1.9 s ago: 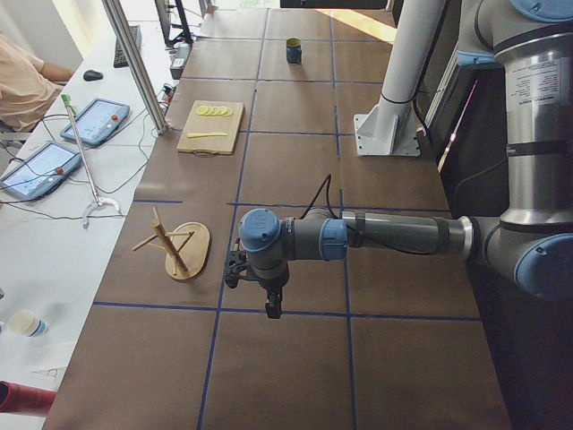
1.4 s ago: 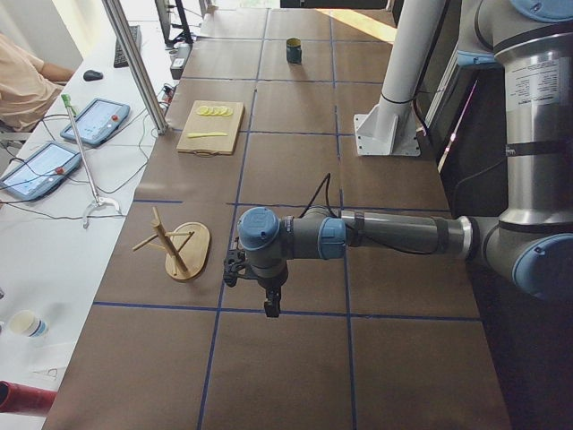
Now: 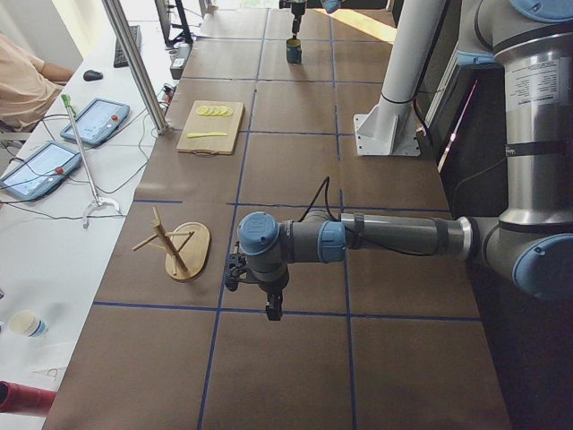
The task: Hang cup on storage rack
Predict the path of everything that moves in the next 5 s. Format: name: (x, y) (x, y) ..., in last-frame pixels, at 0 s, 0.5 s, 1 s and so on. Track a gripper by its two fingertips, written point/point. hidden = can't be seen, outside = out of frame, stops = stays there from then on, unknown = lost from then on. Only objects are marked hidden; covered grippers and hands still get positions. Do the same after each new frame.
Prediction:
dark teal cup: (294, 51) (294, 51) (294, 52) (292, 60) (287, 76) (283, 91) (284, 110) (287, 122) stops
robot's left gripper: (279, 315)/(282, 283) (279, 315)/(282, 283) (279, 314)/(281, 283) (279, 314)/(281, 283) (279, 315)/(282, 283) (279, 315)/(282, 283) (279, 315)/(282, 283) (279, 315)/(282, 283) (279, 315)/(282, 283) (277, 311)/(280, 280) (268, 304)/(274, 274)
robot's right gripper: (295, 40)/(298, 33) (296, 46)/(299, 39) (295, 50)/(298, 45) (295, 47)/(295, 47) (286, 57)/(286, 56) (285, 81)/(285, 81) (291, 106)/(292, 105) (294, 116)/(294, 116) (291, 120)/(296, 115) (278, 100)/(289, 91) (263, 70)/(272, 61)

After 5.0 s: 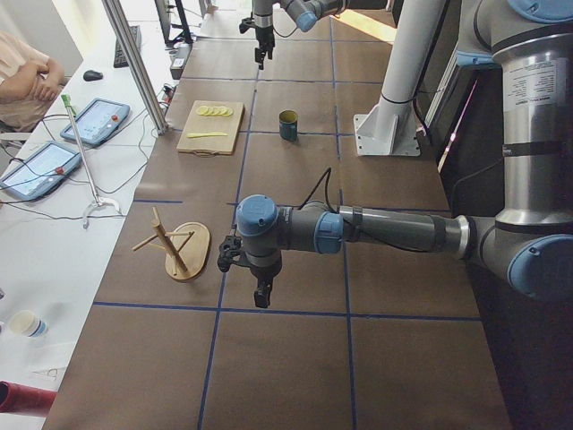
dark teal cup: (288, 125) (288, 125) (288, 125) (288, 125) (288, 125) (288, 125) (288, 125) (288, 124) (288, 122) (286, 120) (270, 109)
robot's left gripper: (268, 304)/(274, 274) (242, 285)/(255, 257) (234, 260)/(251, 236) (239, 203)/(261, 189) (260, 159)/(281, 150) (279, 137)/(298, 131) (283, 138)/(301, 132) (286, 137)/(304, 131) (289, 135)/(301, 132) (291, 133)/(295, 131) (290, 122)/(294, 119)
robot's right gripper: (263, 70)/(272, 61) (265, 41)/(267, 32) (283, 14)/(282, 6) (295, 4)/outside stops

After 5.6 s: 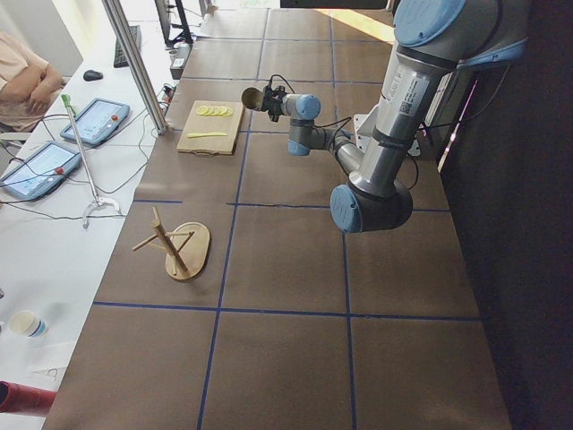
dark teal cup: (252, 98) (218, 93) (180, 107) (169, 131) (165, 157) (161, 184) (161, 197) (164, 206) (163, 213) (159, 216) (157, 218)
robot's left gripper: (268, 107)/(270, 102) (232, 90)/(230, 85) (193, 95)/(189, 92) (167, 136)/(162, 133) (169, 160)/(164, 158) (172, 178)/(168, 177) (174, 190)/(169, 189) (177, 198)/(172, 198) (183, 201)/(170, 198) (193, 205)/(173, 201) (207, 204)/(194, 190)

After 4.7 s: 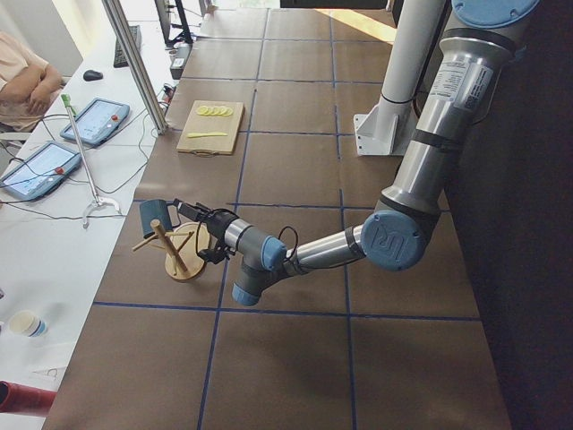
robot's left gripper: (198, 205)/(179, 200) (216, 205)/(209, 185) (217, 224)/(227, 199) (209, 241)/(227, 221) (191, 263)/(214, 247) (181, 293)/(207, 280) (186, 327)/(211, 308) (198, 349)/(219, 324) (207, 353)/(226, 326) (227, 350)/(241, 320) (250, 344)/(259, 312)

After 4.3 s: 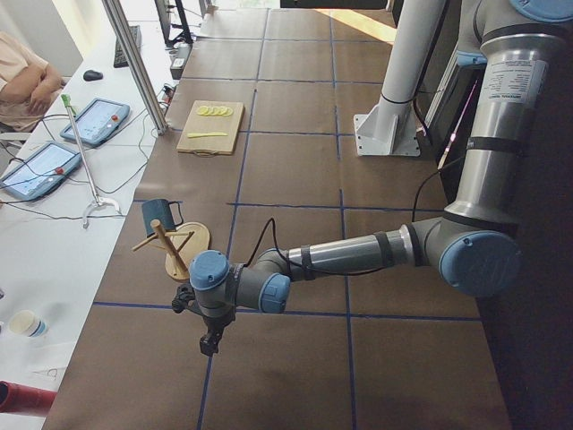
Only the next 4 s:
robot's left gripper: (215, 350)/(231, 321) (244, 348)/(255, 316) (261, 331)/(269, 299) (266, 317)/(275, 286) (268, 316)/(277, 285) (271, 328)/(281, 296) (276, 335)/(286, 302) stops

